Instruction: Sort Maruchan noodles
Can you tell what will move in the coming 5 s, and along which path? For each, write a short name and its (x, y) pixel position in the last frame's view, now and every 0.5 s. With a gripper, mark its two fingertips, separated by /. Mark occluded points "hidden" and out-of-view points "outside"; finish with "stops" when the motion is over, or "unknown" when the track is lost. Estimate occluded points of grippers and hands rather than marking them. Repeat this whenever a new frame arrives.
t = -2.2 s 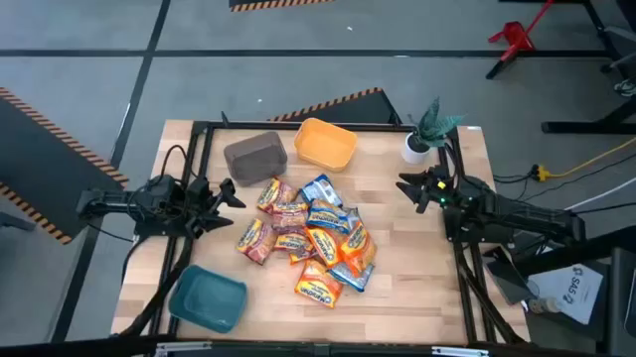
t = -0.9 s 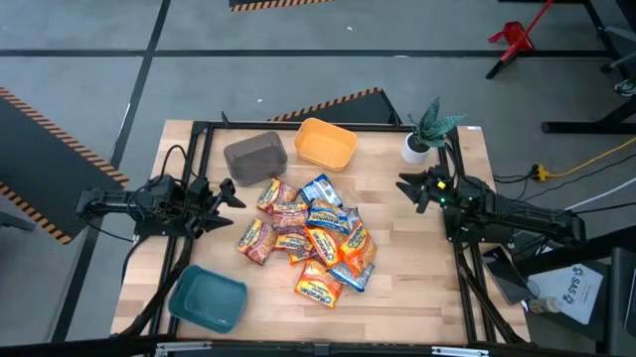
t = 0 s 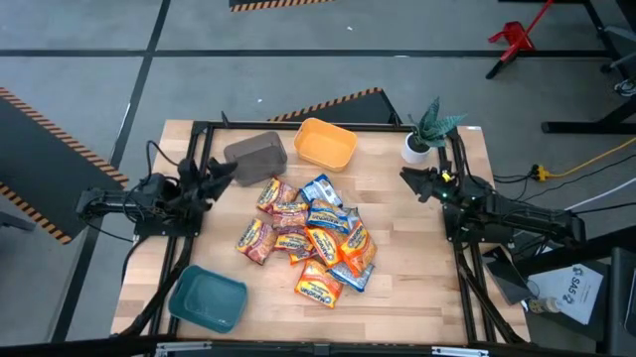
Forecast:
blue Maruchan noodle packet: (328, 216) (328, 216) (328, 216) (328, 216) (328, 216) (328, 216) (328, 216) (329, 216) (331, 216) (331, 215) (320, 200)
robot's left gripper: (238, 164)/(234, 175) (236, 161)/(232, 171) (223, 157)/(211, 169) (282, 175)/(286, 192) (317, 197)/(315, 215) (324, 208)/(320, 226) (322, 211)/(318, 228) (319, 204)/(315, 220) (318, 204)/(314, 217) (319, 207)/(317, 214) (313, 196)/(313, 203)
robot's right gripper: (400, 173)/(402, 169) (396, 183)/(397, 179) (400, 183)/(398, 179) (397, 187)/(396, 182) stops

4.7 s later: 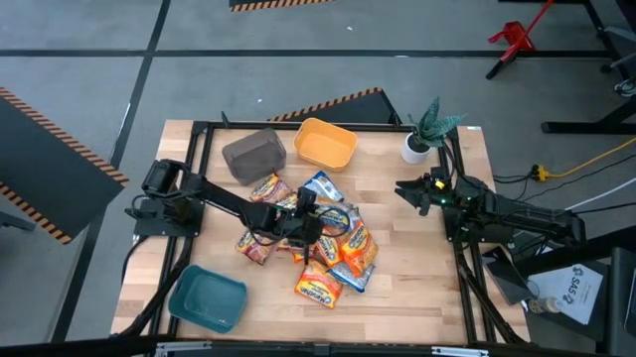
blue Maruchan noodle packet: (331, 214) (313, 190) (288, 169) (262, 148) (259, 156) stops
robot's left gripper: (318, 206)/(316, 213) (298, 179)/(299, 187) (250, 155)/(254, 162) (242, 149)/(246, 155) (251, 152)/(254, 159) (247, 153)/(249, 160) (251, 150)/(253, 156) (253, 150)/(256, 160) (253, 153)/(255, 167) (256, 160)/(260, 174) (274, 203)/(274, 217)

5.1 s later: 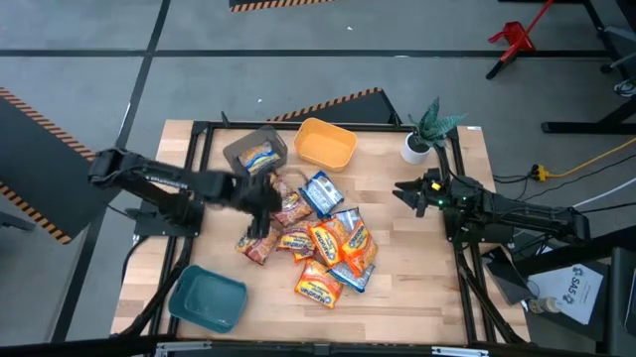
maroon Maruchan noodle packet: (289, 208) (290, 208) (295, 207) (292, 208) (277, 219) (246, 247) (219, 269) (201, 281) (194, 293) (194, 301) (198, 310)
robot's left gripper: (277, 204)/(275, 220) (282, 209)/(279, 224) (290, 208)/(288, 222) (287, 212)/(287, 217) (276, 215)/(276, 221) (240, 252)/(239, 259) (191, 281)/(191, 288) (182, 295)/(183, 302) (182, 300)/(183, 307) (181, 302)/(183, 309) (195, 305)/(200, 309)

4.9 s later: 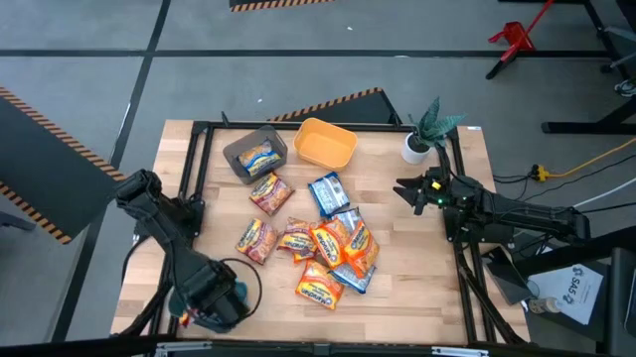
maroon Maruchan noodle packet: (197, 308) (205, 314) (203, 308) (200, 301) (201, 300) (202, 299) (203, 298) (204, 297) (208, 297) (211, 297) (214, 297)
robot's left gripper: (194, 304)/(199, 309) (203, 311)/(209, 314) (201, 305)/(206, 309) (200, 298)/(206, 303) (200, 296)/(211, 304) (216, 304)/(225, 311) (217, 308)/(217, 308) (219, 300)/(219, 300) (239, 288)/(239, 288) (250, 239)/(252, 243) (284, 221)/(288, 228)

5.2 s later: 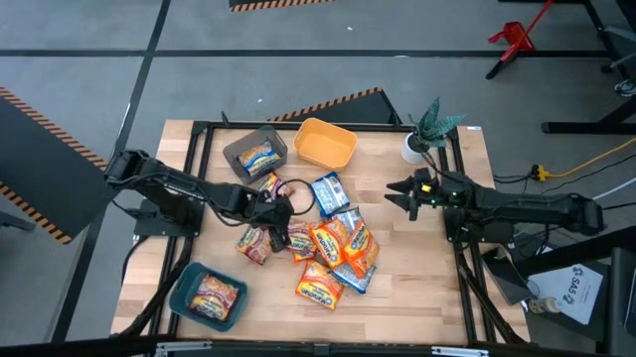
robot's left gripper: (285, 223)/(288, 230) (275, 227)/(281, 234) (286, 231)/(290, 238) (317, 216)/(320, 223) (338, 223)/(341, 228) (340, 224)/(344, 230) (342, 225)/(347, 231) (337, 224)/(343, 229) stops
robot's right gripper: (383, 196)/(385, 188) (352, 203)/(355, 190) (349, 224)/(348, 209) (381, 243)/(382, 228) (379, 254)/(384, 240) (378, 254)/(383, 241) (379, 259)/(383, 246) (375, 262)/(379, 249) (370, 252)/(374, 239) (366, 249)/(370, 236) (366, 249)/(370, 236)

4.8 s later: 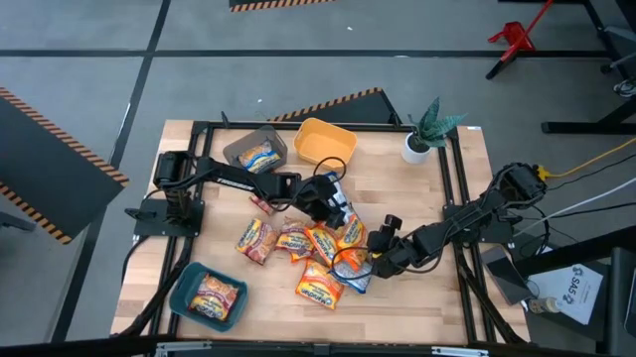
orange Maruchan noodle packet: (352, 242) (352, 242) (351, 242) (350, 243) (349, 243) (350, 242) (352, 239) (358, 225) (362, 196) (352, 141) (336, 126)
robot's left gripper: (337, 222)/(344, 225) (337, 228)/(343, 232) (337, 234)/(343, 237) (342, 244)/(348, 247) (345, 242)/(351, 244) (346, 243)/(350, 244) (354, 238)/(357, 239) (356, 228)/(358, 228) (362, 190)/(363, 189) (346, 133)/(346, 133) (332, 122)/(332, 122)
robot's right gripper: (366, 249)/(370, 236) (366, 250)/(370, 236) (364, 249)/(368, 235) (363, 249)/(367, 235) (360, 250)/(364, 236) (360, 249)/(364, 235) (362, 251)/(366, 237) (378, 258)/(383, 244) stops

